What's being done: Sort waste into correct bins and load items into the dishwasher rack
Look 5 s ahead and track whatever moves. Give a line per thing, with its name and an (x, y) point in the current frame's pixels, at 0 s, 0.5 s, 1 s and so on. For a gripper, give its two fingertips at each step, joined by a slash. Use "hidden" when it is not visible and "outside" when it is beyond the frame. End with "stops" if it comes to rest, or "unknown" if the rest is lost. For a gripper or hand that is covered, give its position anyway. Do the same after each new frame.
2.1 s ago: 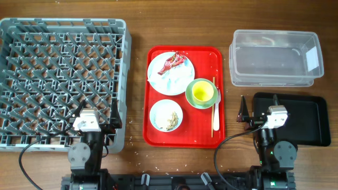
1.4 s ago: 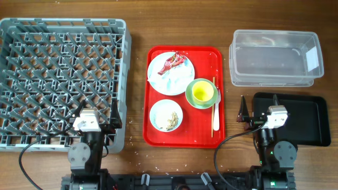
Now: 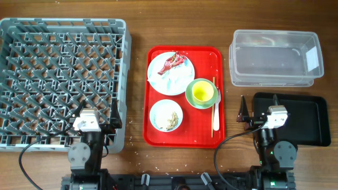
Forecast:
robot's left gripper: (85, 101)/(114, 101) (126, 103)/(148, 129) (121, 95)/(143, 109) (137, 91)/(157, 95) (136, 86)/(164, 86) (135, 86)/(163, 85) (93, 83)/(122, 75) (79, 84)/(107, 74) (53, 95)/(79, 80) stops
robot's right gripper: (243, 97)/(273, 95) (243, 97)/(273, 95) (243, 97)/(273, 95) (243, 97)/(273, 95) (243, 97)/(273, 95) (243, 97)/(273, 95) (243, 97)/(273, 95) (243, 97)/(273, 95) (243, 103)/(245, 94) (210, 55)/(229, 54) (150, 54)/(175, 51)

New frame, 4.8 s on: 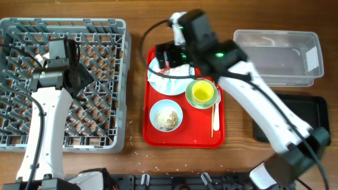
red candy wrapper: (172, 63) (172, 63) hidden hidden hidden (270, 64) stops
large crumpled white napkin: (167, 76) (167, 76) (167, 76) (167, 76) (167, 76) (167, 76) (167, 76) (167, 76) (174, 69) (195, 62) (264, 64)
robot's right gripper: (156, 52)/(183, 44) (155, 64)/(174, 65) (162, 68)/(176, 70) (171, 64)/(171, 64) (232, 38)/(232, 38) (255, 27)/(270, 50) (160, 57)/(182, 58) (169, 69)/(176, 70) (173, 70)/(173, 70) (223, 37)/(224, 37) (292, 42)/(296, 49)

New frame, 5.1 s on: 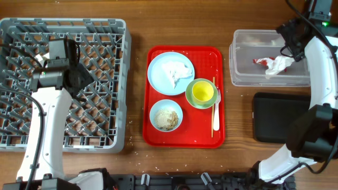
small crumpled white napkin: (177, 73) (177, 73) (177, 73) (205, 64) (233, 55) (250, 50) (251, 49) (251, 48) (251, 47) (251, 47) hidden
light blue bowl: (166, 115) (166, 115) (166, 115) (166, 115) (166, 115) (166, 115) (166, 115) (166, 115) (167, 115) (173, 114) (246, 79)
rice and food scraps: (167, 119) (167, 119) (167, 119) (167, 119) (167, 119) (167, 119) (167, 119) (167, 119) (168, 119) (174, 117) (246, 82)
robot's right gripper: (281, 30)/(296, 50) (173, 49)/(197, 50) (173, 67)/(186, 67) (211, 36)/(211, 36) (250, 27)/(271, 42) (168, 82)/(193, 82) (147, 103)/(162, 100) (145, 123)/(156, 119) (151, 126)/(156, 124) (156, 123)/(156, 123) (230, 68)/(231, 69)

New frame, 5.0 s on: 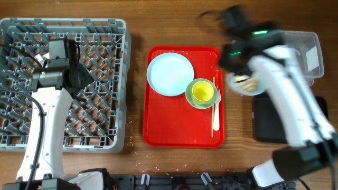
light blue bowl: (246, 79) (296, 105) (285, 104) (287, 99) (293, 99) (294, 98) (294, 97) (294, 97) (288, 101) (274, 110) (274, 112)
rice and food scraps: (246, 82) (298, 107) (290, 110) (293, 109) (295, 113) (294, 114) (293, 116) stops
robot's right gripper: (230, 68)/(231, 69) (293, 88)/(293, 88) (287, 91)/(287, 91) (296, 87)/(296, 87) (300, 90)/(300, 90) (299, 92)/(299, 92) (304, 88)/(304, 88) (306, 89)/(306, 89) (307, 87)/(307, 87) (309, 87)/(309, 89) (266, 101)/(276, 109)

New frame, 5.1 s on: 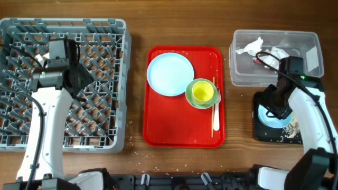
light blue bowl: (275, 112) (272, 112) (271, 111) (271, 111) (270, 111) (272, 108) (262, 101) (193, 96) (165, 105) (161, 108) (161, 108)
robot's left gripper: (53, 95)/(80, 79) (53, 95)/(80, 79) (53, 95)/(80, 79) (53, 95)/(80, 79) (53, 95)/(80, 79) (53, 95)/(80, 79) (53, 95)/(80, 79) (53, 95)/(80, 79) (53, 95)/(80, 79) (53, 95)/(80, 79) (56, 84)/(82, 67)
robot's right gripper: (264, 104)/(274, 112) (264, 117)/(264, 117) (260, 114)/(265, 117) (272, 113)/(272, 113) (280, 114)/(289, 126) (282, 124)/(282, 124) (273, 115)/(273, 115) (211, 91)/(211, 91) (177, 111)/(178, 111) (197, 65)/(225, 73) (273, 50)/(301, 67)

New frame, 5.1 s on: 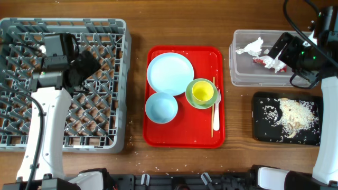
light blue bowl: (161, 108) (161, 108) (161, 108) (154, 96) (129, 68) (70, 44) (62, 57) (59, 65) (59, 65) (60, 68) (60, 68)
robot's left gripper: (69, 79)/(92, 62) (157, 108)/(183, 107) (168, 114)/(179, 116) (177, 113)/(177, 113) (141, 59)/(141, 59) (75, 33)/(75, 33) (60, 52)/(59, 49) (39, 61)/(39, 61) (53, 57)/(53, 57) (55, 51)/(60, 42) (163, 78)/(179, 79)

